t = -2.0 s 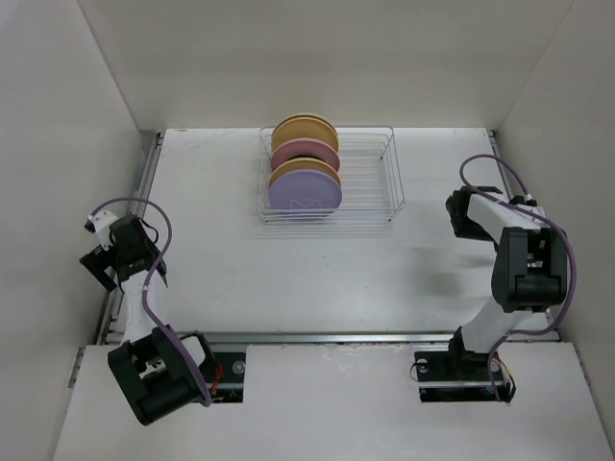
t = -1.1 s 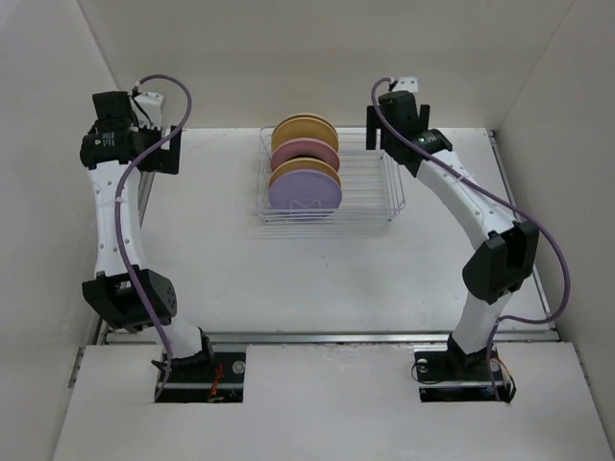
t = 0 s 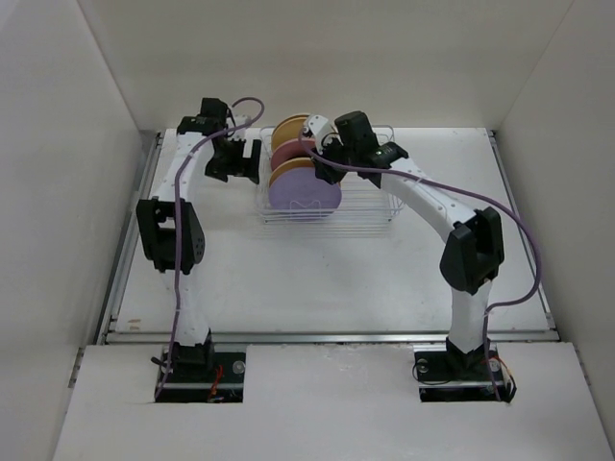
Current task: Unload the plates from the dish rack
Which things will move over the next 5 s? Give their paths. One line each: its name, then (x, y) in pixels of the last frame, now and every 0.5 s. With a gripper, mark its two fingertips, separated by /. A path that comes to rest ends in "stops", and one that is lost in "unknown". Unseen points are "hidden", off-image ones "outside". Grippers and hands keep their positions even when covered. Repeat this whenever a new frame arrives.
purple plate: (305, 192) (303, 205) (302, 217) (293, 320) (293, 321) (291, 313) (287, 296) (285, 287) stops
large yellow plate: (305, 181) (305, 182) (305, 183) (305, 183) (305, 183) (305, 183) (305, 183) (304, 183) (302, 186) (297, 209) (292, 233)
robot's left gripper: (229, 180)/(259, 182) (258, 190)/(261, 189) (260, 190)/(262, 190) (258, 189)/(262, 188) (252, 184)/(260, 184) (247, 172)/(258, 172) (263, 168)/(275, 171) (277, 168)/(281, 170) (275, 168)/(278, 170) (274, 148)/(276, 149) (265, 194)/(267, 195)
robot's right gripper: (316, 175)/(319, 171) (319, 170)/(322, 166) (334, 135)/(334, 135) (321, 218)/(327, 212) (313, 284)/(320, 273) (311, 284)/(311, 284) (308, 268)/(317, 261) (310, 249)/(330, 234) (320, 233)/(342, 219) (328, 215)/(353, 204) (351, 180)/(382, 176)

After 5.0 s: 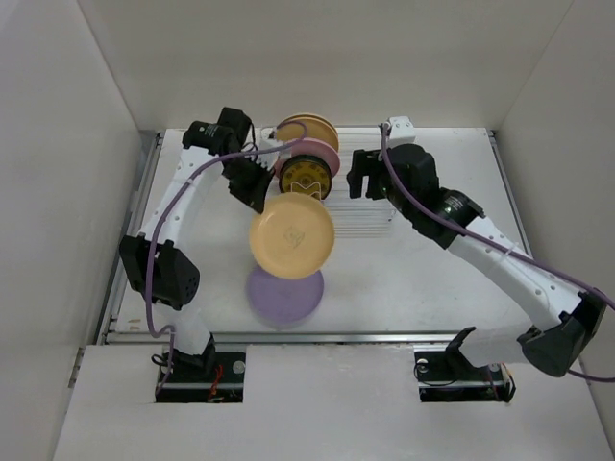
large yellow plate: (291, 235) (283, 276) (285, 282) stops
small brown and yellow patterned plate: (306, 180) (306, 180) (306, 180) (305, 180) (304, 180) (296, 174) (316, 204) (350, 259) (353, 276) stops
robot's left gripper: (261, 211)/(263, 212) (256, 249)/(257, 250) (249, 247)/(261, 254) (245, 191)/(265, 197) (263, 202)/(265, 202) (261, 202)/(263, 202) (263, 203)/(265, 202) (252, 201)/(267, 199) (241, 158)/(258, 163) (286, 147)/(305, 167) (285, 155)/(303, 174)
robot's right gripper: (348, 175)/(378, 170) (321, 172)/(345, 164) (313, 166)/(326, 160) (310, 164)/(317, 160) (305, 171)/(315, 163) (305, 169)/(306, 168) (325, 142)/(326, 141) (368, 254)/(369, 254) (370, 274)/(372, 275) (374, 267)/(397, 273) (382, 219)/(408, 227)

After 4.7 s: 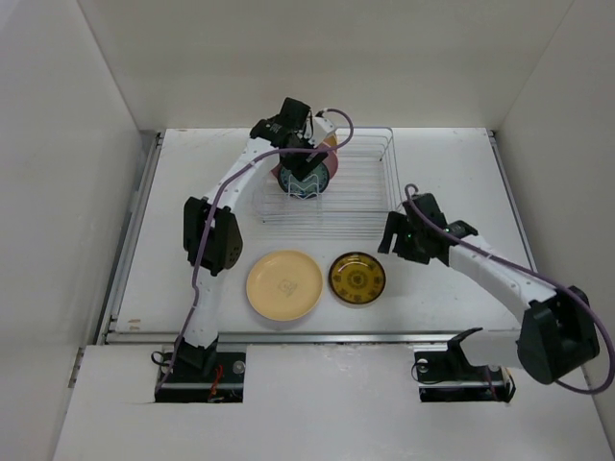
small blue patterned plate: (304, 177) (303, 175) (302, 173) (302, 172) (303, 169) (306, 165) (308, 163) (309, 161) (311, 164) (311, 169) (311, 169)
robot's left gripper: (284, 155)/(303, 174) (285, 156)/(302, 173) (283, 156)/(295, 167) (273, 159)/(292, 174) (279, 166)/(281, 167) (281, 164)/(282, 165) (281, 161)/(282, 162) (281, 157)/(282, 158) (285, 160)/(287, 161) stops
robot's right gripper: (380, 250)/(405, 257) (382, 220)/(408, 226) (379, 203)/(406, 206) (401, 158)/(428, 167) (384, 170)/(409, 176) (382, 181)/(407, 186) (383, 180)/(407, 184) (384, 180)/(408, 183) (383, 182)/(408, 186) (374, 173)/(397, 174) (336, 172)/(355, 168)

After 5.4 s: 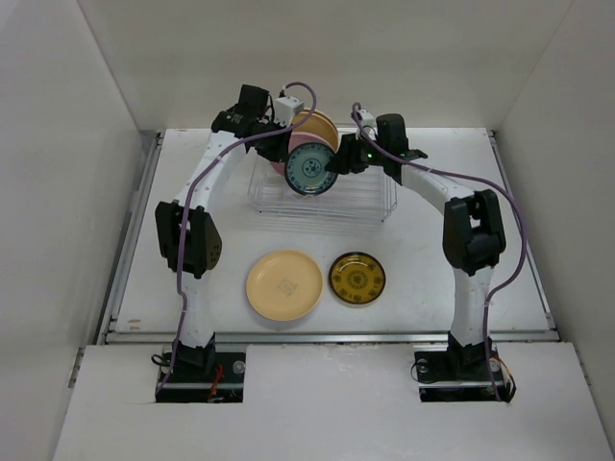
small blue patterned plate: (311, 169) (308, 169) (320, 161) (357, 276) stops
pink plate: (304, 157) (304, 157) (303, 158) (303, 158) (303, 158) (303, 158) (305, 155) (308, 145) (308, 129) (299, 179) (288, 271)
white wire dish rack: (325, 171) (325, 171) (325, 171) (325, 171) (325, 171) (325, 171) (327, 169) (331, 166) (333, 163) stops
robot's left gripper: (287, 158)/(288, 159) (271, 149)/(298, 162) (230, 124)/(266, 131) (224, 149)/(259, 161) (227, 162)/(260, 177) (254, 154)/(272, 166) (282, 139)/(297, 154) (283, 138)/(285, 140) (275, 115)/(278, 117) (263, 189)/(265, 191) (262, 259)/(264, 261)
robot's right gripper: (325, 168)/(333, 166) (327, 168)/(327, 168) (342, 157)/(342, 157) (381, 275)/(381, 275) (381, 273)/(395, 277) (379, 257)/(394, 261) (379, 221)/(394, 223) (376, 223)/(390, 225) (375, 216)/(390, 218) (394, 158)/(413, 164) (401, 147)/(417, 154)

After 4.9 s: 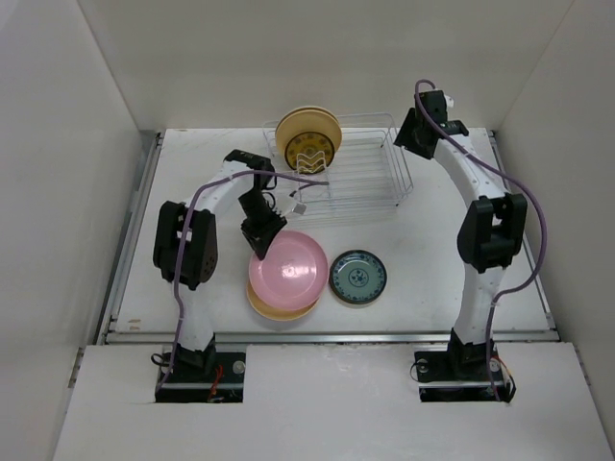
pink plate: (288, 270) (283, 283) stops
small brown and yellow patterned plate: (309, 153) (309, 151) (310, 143) (311, 144) (310, 146) (307, 145) (306, 145) (306, 145) (306, 145) (301, 136) (303, 129)
robot's left gripper: (262, 257)/(264, 259) (257, 261)/(265, 271) (257, 246)/(267, 260) (267, 214)/(279, 228) (272, 143)/(292, 158) (274, 135)/(294, 147) (236, 141)/(262, 147) (256, 174)/(259, 175) (257, 176)/(259, 176) (259, 177)/(261, 178) (261, 182)/(262, 182)
robot's right gripper: (401, 144)/(418, 151) (395, 159)/(405, 164) (395, 170)/(395, 170) (396, 172)/(396, 172) (394, 165)/(394, 165) (385, 157)/(407, 154) (321, 122)/(336, 112) (318, 147)/(331, 141) (315, 135)/(326, 131) (318, 141)/(318, 141) (321, 132)/(321, 132)

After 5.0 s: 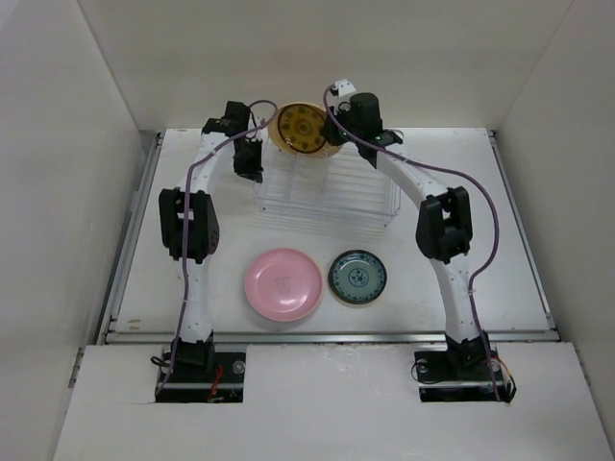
small brown and yellow patterned plate: (303, 129) (298, 135) (327, 183) (349, 252) (357, 279) stops
large yellow plate: (306, 132) (306, 143) (305, 142) (304, 143) (304, 144) (304, 144) (303, 144) (303, 145) (295, 135) (302, 129) (294, 149)
robot's right gripper: (321, 132)/(321, 132) (319, 136)/(319, 136) (348, 187)/(349, 187) (375, 282)/(376, 282) (374, 277)/(393, 281) (345, 146)/(364, 142) (316, 130)/(329, 126) (310, 126)/(321, 121) (322, 136)/(322, 136) (333, 128)/(333, 128) (326, 143)/(326, 143)

